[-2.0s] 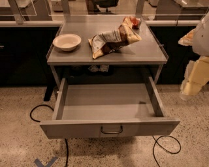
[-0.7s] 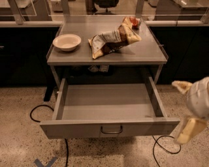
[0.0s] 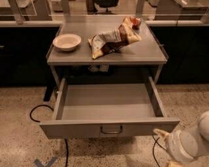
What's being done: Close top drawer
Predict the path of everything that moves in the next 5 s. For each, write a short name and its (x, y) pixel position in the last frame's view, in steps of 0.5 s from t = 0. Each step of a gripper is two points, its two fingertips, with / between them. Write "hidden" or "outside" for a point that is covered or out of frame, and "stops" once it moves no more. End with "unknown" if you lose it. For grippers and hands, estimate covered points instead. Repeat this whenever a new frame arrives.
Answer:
grey drawer with metal handle: (109, 108) (109, 108) (109, 108) (109, 108) (109, 108) (109, 104) (109, 101) (109, 97) (109, 97) (108, 94) (108, 90)
robot gripper with yellow fingers: (154, 130)/(159, 166) (145, 144)/(151, 166) (149, 144)/(147, 166) (156, 138)/(145, 166) (159, 128)/(145, 166) (152, 121)/(143, 161) (150, 117)/(141, 159) (143, 110)/(135, 149) (141, 107)/(135, 145) (140, 98)/(132, 132) (140, 82)/(129, 115)

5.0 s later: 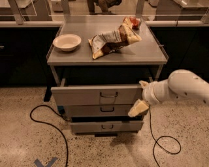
robot gripper with yellow fingers: (140, 82)/(129, 115) (141, 74)/(130, 108) (142, 76)/(133, 111) (142, 79)/(136, 115) (141, 79)/(135, 114) (141, 78)/(135, 111) (144, 76)/(137, 112) (144, 84)/(139, 121) (144, 103)/(143, 142) (137, 110)/(137, 145) (136, 104)/(132, 139)

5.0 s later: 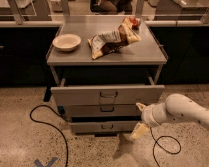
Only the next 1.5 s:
robot gripper with yellow fingers: (136, 104)/(132, 139) (136, 99)/(129, 132) (136, 94)/(127, 125) (136, 90)/(125, 120)

